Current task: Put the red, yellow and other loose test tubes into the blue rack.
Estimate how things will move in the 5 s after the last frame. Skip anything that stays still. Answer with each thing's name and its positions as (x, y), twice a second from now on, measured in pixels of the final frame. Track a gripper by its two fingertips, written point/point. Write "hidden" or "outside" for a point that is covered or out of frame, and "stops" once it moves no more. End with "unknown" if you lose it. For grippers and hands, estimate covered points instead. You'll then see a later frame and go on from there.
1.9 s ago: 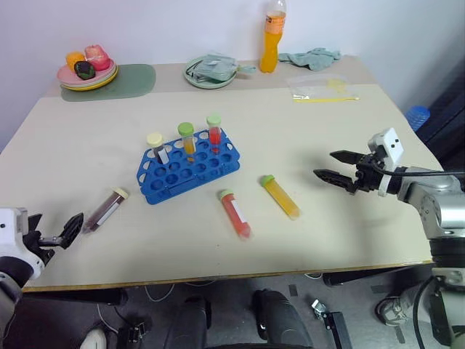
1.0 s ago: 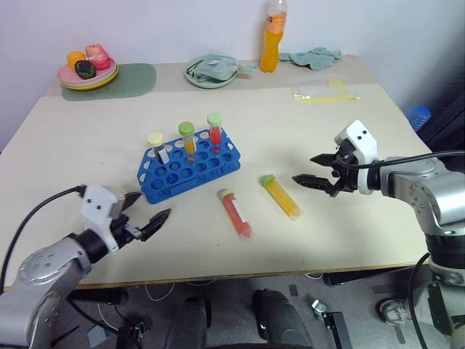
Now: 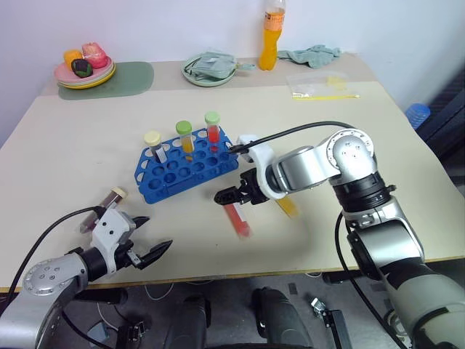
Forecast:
red test tube with light green cap: (235, 214) (235, 214) (222, 169) (212, 127) (218, 132) (220, 136) (224, 145) (226, 149) stops
yellow test tube with green cap: (280, 197) (280, 197) (280, 197) (280, 197) (280, 197) (280, 197) (280, 197) (280, 197) (280, 197) (277, 198) (215, 151)
left gripper: (150, 217)/(173, 240) (151, 217)/(174, 240) (149, 211)/(174, 232) (155, 181)/(182, 200) (160, 182)/(188, 202) (163, 180)/(191, 201) (163, 180)/(191, 201) (174, 193)/(198, 216) (195, 199)/(217, 227) (193, 205)/(215, 232) (168, 195)/(194, 217)
right gripper: (214, 199)/(230, 191) (220, 204)/(232, 200) (209, 160)/(224, 154) (201, 116)/(218, 113) (209, 124)/(224, 120) (211, 128)/(226, 124) (219, 121)/(246, 109) (267, 168)/(291, 147) (259, 189)/(278, 182) (269, 198)/(280, 192) (206, 155)/(222, 144)

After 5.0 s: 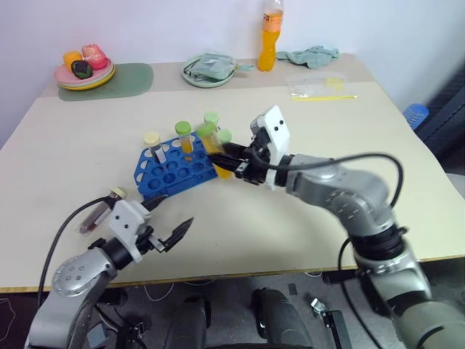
yellow test tube with green cap: (215, 151) (180, 146) (189, 147) (192, 150) (199, 159) stops
dark brown test tube with cream cap: (104, 210) (104, 210) (104, 210) (104, 210) (104, 210) (103, 210) (99, 209) (88, 160) (141, 160) (172, 161) (175, 161)
left gripper: (168, 195)/(194, 217) (143, 188)/(174, 206) (145, 186)/(176, 204) (147, 186)/(178, 203) (136, 189)/(162, 203) (95, 199)/(103, 204) (100, 202)/(109, 208) (81, 154)/(102, 158) (130, 151)/(150, 153) (161, 151)/(179, 153) (165, 153)/(183, 155)
right gripper: (206, 155)/(222, 144) (171, 148)/(186, 140) (181, 147)/(195, 139) (180, 148)/(196, 136) (178, 152)/(200, 125) (201, 188)/(210, 149) (201, 206)/(208, 164) (217, 206)/(229, 174) (223, 203)/(237, 175) (220, 203)/(236, 176) (218, 204)/(234, 177)

